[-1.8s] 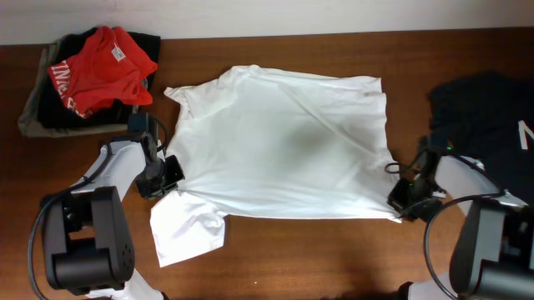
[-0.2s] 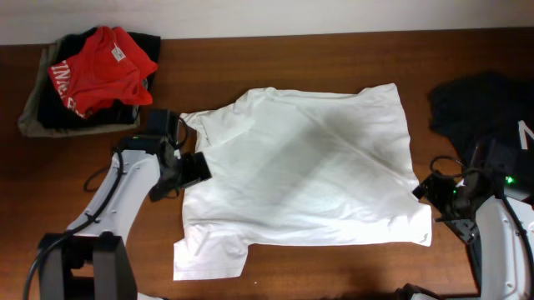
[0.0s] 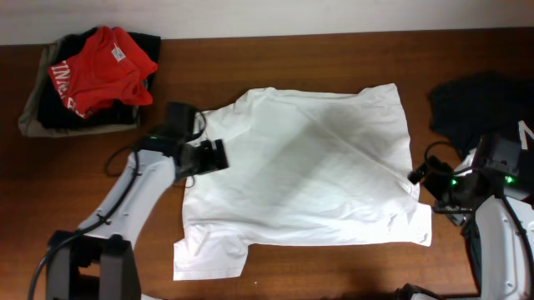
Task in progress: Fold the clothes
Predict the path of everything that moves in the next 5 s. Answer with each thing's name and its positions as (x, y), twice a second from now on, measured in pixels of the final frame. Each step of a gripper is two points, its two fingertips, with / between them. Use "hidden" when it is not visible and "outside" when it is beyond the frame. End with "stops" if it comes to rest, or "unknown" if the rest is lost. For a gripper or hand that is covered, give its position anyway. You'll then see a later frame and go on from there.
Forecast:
robot's left gripper: (190, 167)/(226, 156) (219, 139)/(250, 127) (205, 142)/(235, 127) (206, 141)/(236, 127) (208, 136)/(234, 124) (211, 135)/(231, 126) (210, 141)/(230, 132) (218, 137)/(222, 135) (221, 123)/(221, 123) (209, 75)/(209, 75) (199, 43)/(199, 43)
robot's right gripper: (409, 173)/(438, 201) (375, 173)/(405, 195) (366, 179)/(396, 201) (366, 179)/(396, 200) (366, 179)/(396, 200) (366, 179)/(396, 200) (366, 179)/(396, 200) (366, 179)/(396, 200) (367, 178)/(397, 199) (367, 178)/(398, 199) (359, 181)/(390, 200)

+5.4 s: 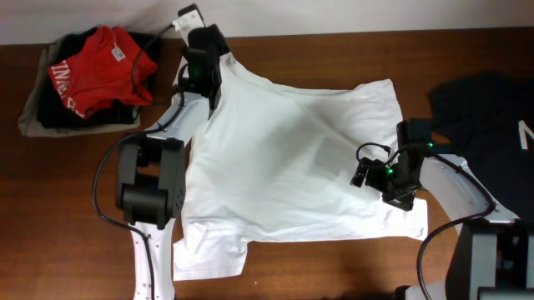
white t-shirt: (290, 163) (289, 161) (289, 159) (289, 159) (289, 159) (289, 159) (289, 159) (289, 159) (296, 157) (303, 156) (306, 155)
robot's left gripper: (200, 22)/(201, 22) (184, 52)/(219, 43) (193, 87)/(231, 82) (234, 116)/(270, 115) (247, 124)/(282, 125) stops
robot's right gripper: (352, 183)/(385, 200) (353, 183)/(386, 199) (360, 143)/(390, 154) (394, 81)/(394, 81) (376, 93)/(377, 93) (372, 103)/(372, 103) (371, 104)/(371, 105) (376, 101)/(376, 101) (385, 95)/(385, 95) (384, 89)/(398, 95) (393, 51)/(429, 66)

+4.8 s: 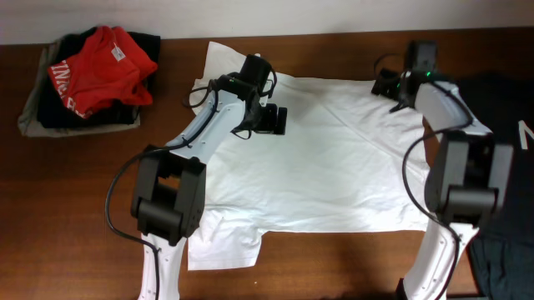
robot's left gripper: (248, 125)/(282, 126) (206, 128)/(241, 121) (184, 127)/(216, 117) (194, 146)/(223, 136) (215, 141)/(241, 137) (211, 142)/(226, 141) (210, 143)/(214, 143) (180, 136)/(201, 132) (188, 132)/(206, 128) (199, 134)/(215, 130) (203, 135)/(221, 132)
robot's right gripper: (382, 84)/(415, 97) (386, 47)/(421, 63) (377, 67)/(411, 83) stops

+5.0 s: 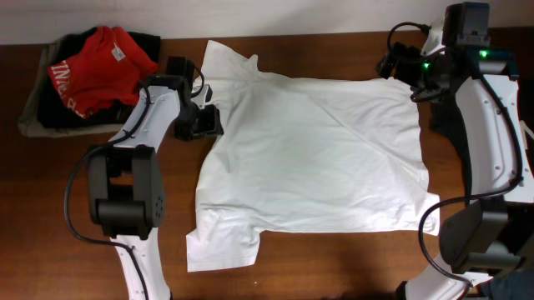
white t-shirt: (304, 155) (305, 155) (305, 155) (305, 155) (305, 155) (305, 155) (305, 155) (305, 155) (299, 155) (293, 155) (291, 154)
robot's left gripper: (203, 135)/(221, 132) (209, 132)/(227, 129) (211, 130)/(219, 129) (214, 130)/(214, 130) (225, 132)/(239, 130) (226, 130)/(236, 128) (238, 129)/(248, 126) (240, 125)/(249, 123) (216, 131)/(216, 131) (171, 125)/(202, 121) (161, 132)/(199, 126)

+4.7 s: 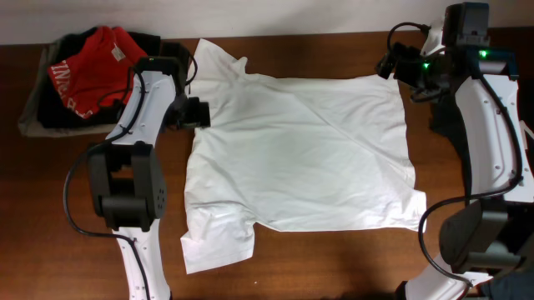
white t-shirt: (291, 154) (291, 154) (291, 154) (291, 154) (291, 154) (287, 154) stops
robot's left gripper: (165, 132)/(202, 128) (159, 123)/(195, 117) (160, 112)/(160, 112) (182, 114)/(182, 114) (188, 106)/(188, 106) (194, 110)/(194, 110) (178, 119)/(178, 119) (144, 107)/(144, 107) (153, 122)/(153, 122) (181, 146)/(181, 146) (194, 144)/(194, 144)

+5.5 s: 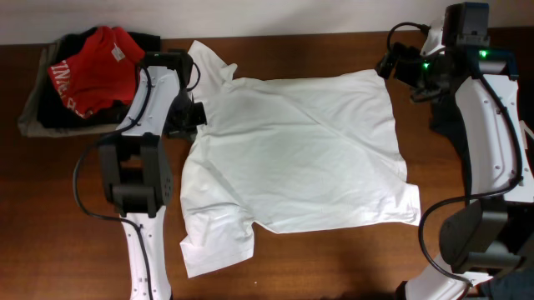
robot's left gripper: (194, 140)/(194, 140) (215, 138)/(215, 138) (205, 145)/(205, 145) (182, 153)/(182, 153) (167, 156)/(167, 156) (163, 141)/(163, 141) (167, 141)/(167, 141) (158, 145)/(183, 138) (177, 144)/(187, 141) (196, 141)/(196, 141) (213, 132)/(213, 132)

